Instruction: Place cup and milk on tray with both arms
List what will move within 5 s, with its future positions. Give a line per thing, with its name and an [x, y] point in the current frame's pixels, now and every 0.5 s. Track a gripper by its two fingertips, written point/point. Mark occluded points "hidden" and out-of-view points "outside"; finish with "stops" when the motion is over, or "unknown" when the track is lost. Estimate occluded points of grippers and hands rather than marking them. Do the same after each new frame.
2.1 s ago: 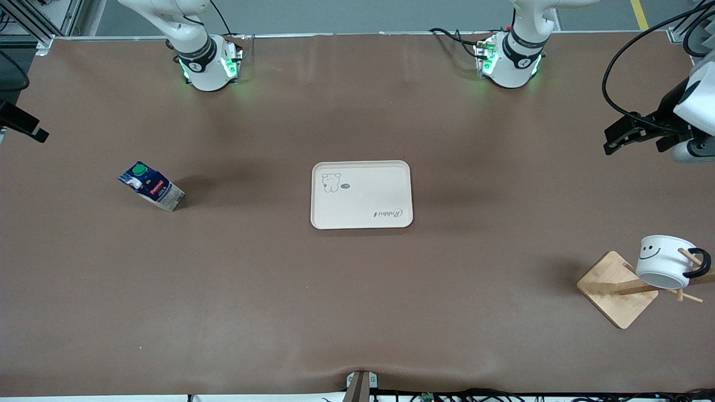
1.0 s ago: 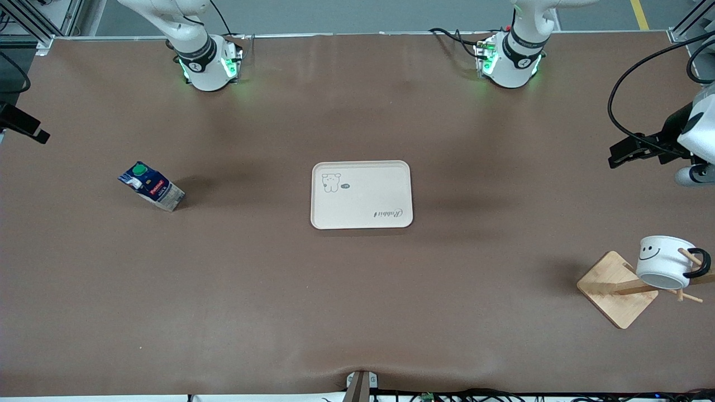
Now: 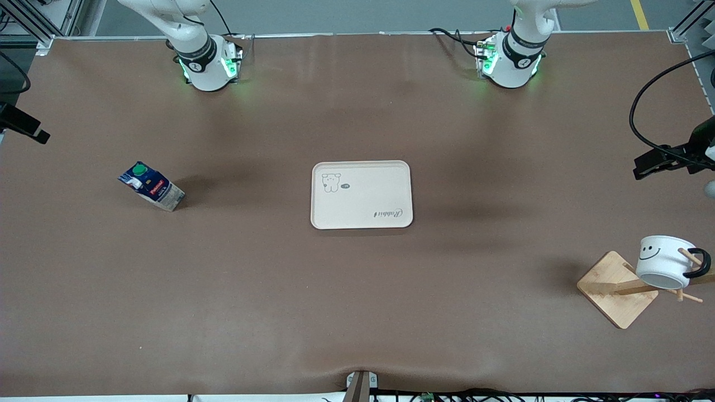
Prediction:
robot's left gripper: [637, 176]/[685, 171] [656, 204]/[700, 196] [658, 223]/[690, 211] [651, 236]/[680, 225] [643, 245]/[672, 237] [642, 247]/[667, 242] [644, 247]/[658, 245] [641, 248]/[648, 247] [638, 251]/[642, 250] [633, 249]/[636, 249] [632, 245]/[635, 245]
robot's right gripper: [4, 129]/[45, 139] [4, 129]/[45, 139] [3, 130]/[44, 140] [12, 143]/[52, 153] stops

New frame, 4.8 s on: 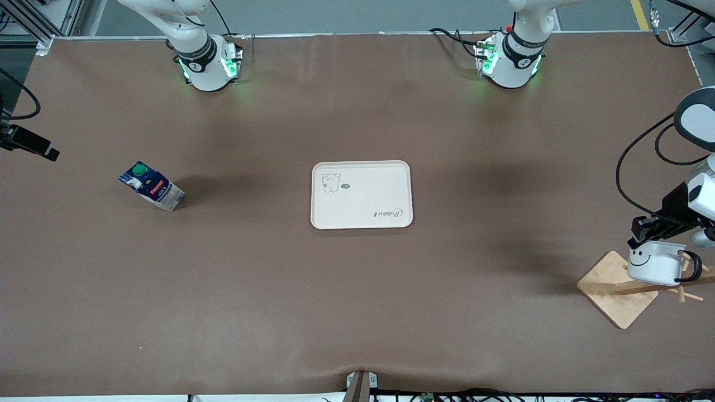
white smiley mug: [659, 262] [660, 260] [644, 255] [615, 246] [583, 237] [540, 227] [498, 216] [465, 205] [432, 200] [408, 199] [392, 199]
robot's left gripper: [632, 246]/[635, 246] [634, 243]/[637, 243] [618, 236]/[622, 236] [593, 229]/[596, 229] [560, 223]/[563, 222] [519, 217]/[521, 216] [480, 209]/[482, 208] [449, 202]/[451, 200] [418, 202]/[419, 199] [396, 205]/[398, 202] [383, 207]/[384, 204]
robot's right gripper: [15, 146]/[55, 156] [16, 148]/[56, 158] [16, 148]/[56, 158] [16, 148]/[56, 158] [17, 149]/[56, 159] [22, 152]/[61, 162] [24, 153]/[63, 163] [29, 156]/[67, 165] [45, 165]/[81, 174] [60, 169]/[93, 181] [91, 173]/[119, 188]

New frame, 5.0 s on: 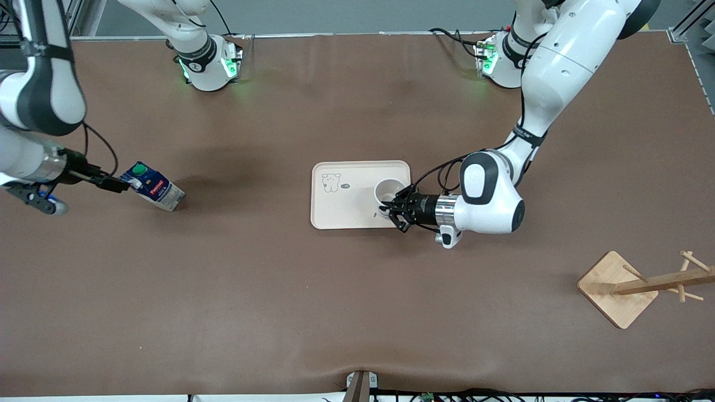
blue milk carton: [152, 186] [152, 186] [152, 186] [140, 164] [193, 167] [274, 173] [318, 178] [324, 180] [326, 180] stops
robot's left gripper: [381, 207]/[382, 204] [380, 208]/[381, 206] [380, 219]/[386, 198] [403, 227]/[416, 197] [480, 236]/[496, 206] [542, 233]/[571, 208] [594, 203]/[632, 183] [593, 197]/[634, 181] [606, 198]/[645, 180] [608, 187]/[648, 170] [606, 185]/[647, 168]
robot's right gripper: [97, 171]/[124, 186] [120, 167]/[146, 182] [132, 172]/[150, 181] [114, 150]/[132, 158] [167, 156]/[183, 161] [277, 156]/[294, 160] [303, 164]/[319, 169] [310, 168]/[326, 172] [308, 165]/[329, 172] [304, 165]/[334, 174] [304, 161]/[334, 171]

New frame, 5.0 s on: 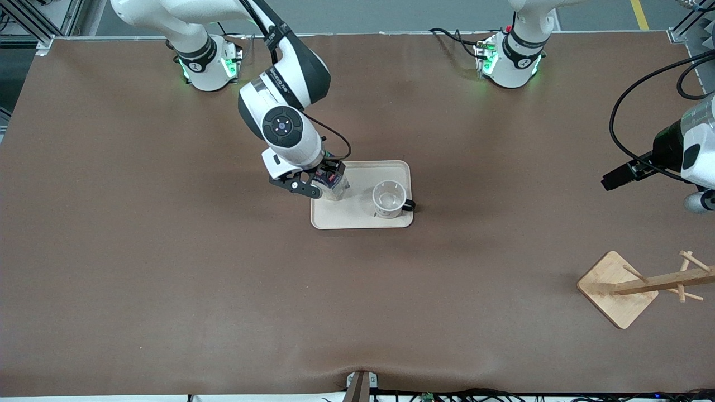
robot's left gripper: [606, 185]/[647, 168] [604, 185]/[645, 168] [602, 185]/[644, 168] [605, 185]/[646, 168] [607, 172]/[649, 154] [608, 170]/[652, 155] [622, 162]/[669, 151] [618, 154]/[663, 146] [615, 150]/[661, 143] stops
robot's right gripper: [304, 161]/[334, 171] [301, 161]/[334, 171] [241, 163]/[275, 180] [180, 150]/[224, 161] [78, 162]/[126, 166] [18, 155]/[65, 154] stops

